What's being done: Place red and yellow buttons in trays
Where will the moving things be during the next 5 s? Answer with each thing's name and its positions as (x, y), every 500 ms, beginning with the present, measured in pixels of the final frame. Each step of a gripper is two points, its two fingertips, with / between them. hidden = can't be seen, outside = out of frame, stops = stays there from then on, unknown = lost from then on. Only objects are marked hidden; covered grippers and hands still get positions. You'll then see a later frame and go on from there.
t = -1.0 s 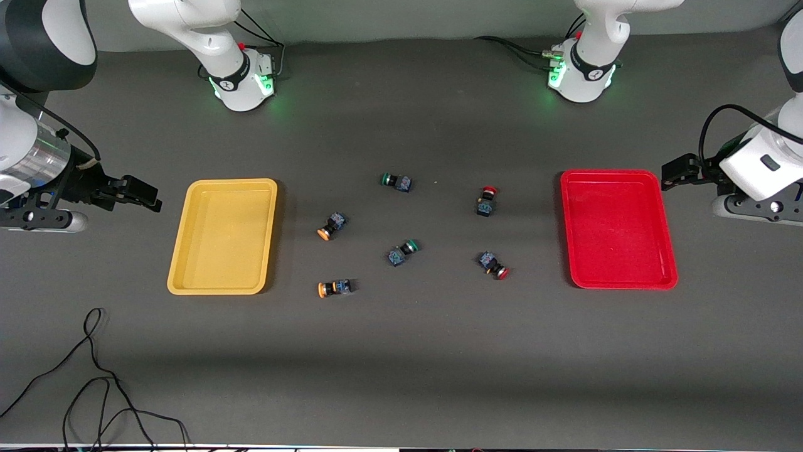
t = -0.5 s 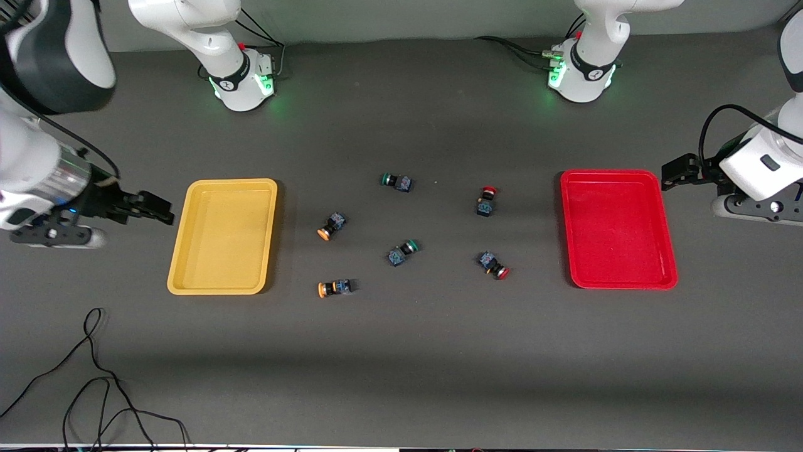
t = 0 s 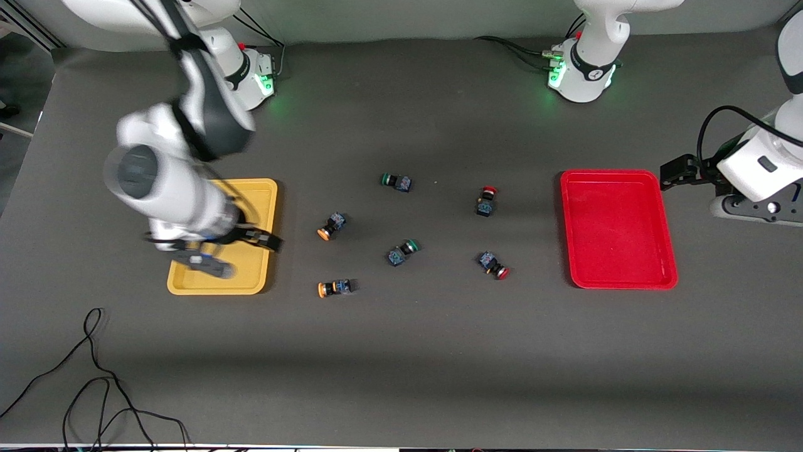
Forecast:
yellow-capped button: (331, 226) (331, 226) (331, 226) (325, 227) (250, 224) hidden hidden (226, 240) stops
yellow-capped button: (335, 288) (335, 288) (335, 288) (335, 288) (335, 288) (335, 288) (335, 288) (335, 288) (335, 282) (333, 275) (327, 271)
red-capped button: (486, 201) (486, 201) (486, 201) (486, 201) hidden hidden hidden (635, 206) (607, 228) (596, 232) (592, 232)
robot's left gripper: (663, 186)/(714, 191) (561, 177)/(606, 182) (484, 158)/(524, 162) (469, 190)/(502, 193) (466, 205)/(497, 208) (475, 212)/(489, 213) (510, 203)/(528, 201) (616, 220)/(634, 216) (602, 242)/(617, 240) (589, 244)/(617, 241) (619, 236)/(659, 232)
robot's right gripper: (241, 235)/(276, 248) (304, 227)/(332, 242) (313, 224)/(337, 239) (324, 231)/(333, 237) (251, 232)/(262, 237) (219, 230)/(242, 243) (275, 269)/(301, 291) (327, 287)/(349, 309) (327, 278)/(350, 300) (324, 269)/(348, 290) (322, 262)/(344, 284)

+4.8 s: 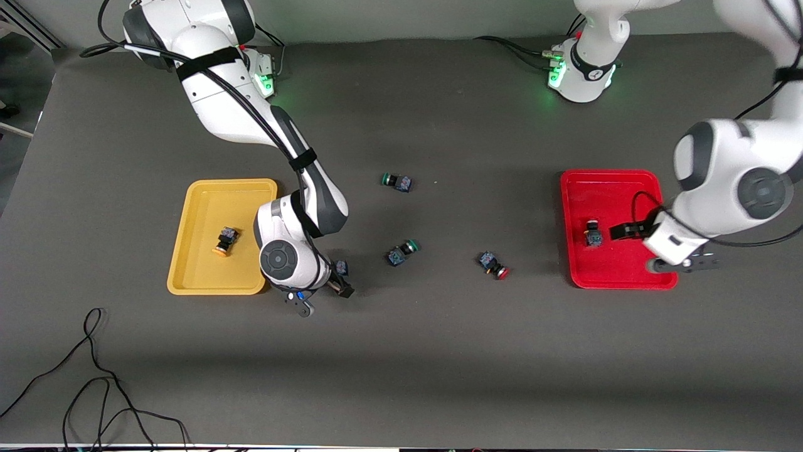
yellow-capped button: (333, 271) (317, 270) (302, 268) (257, 257) (238, 245) stops
red-capped button: (493, 265) (493, 265) (493, 265) hidden hidden hidden hidden (672, 232) (650, 231) (638, 231) (638, 232)
robot's left gripper: (616, 237)/(655, 233) (565, 240)/(605, 233) (486, 267)/(515, 245) (482, 281)/(505, 258) (478, 272)/(493, 258) (486, 273)/(497, 264) (560, 235)/(578, 232) (660, 224)/(678, 224) (632, 226)/(648, 227) (664, 221)/(704, 225) (705, 191)/(755, 196)
robot's right gripper: (323, 265)/(346, 287) (325, 261)/(344, 281) (313, 264)/(325, 276) (242, 245)/(260, 259) (232, 244)/(261, 262) (191, 243)/(222, 260) (133, 218)/(173, 226) (112, 210)/(156, 212) (117, 199)/(160, 200) (111, 201)/(154, 203) (112, 202)/(155, 204)

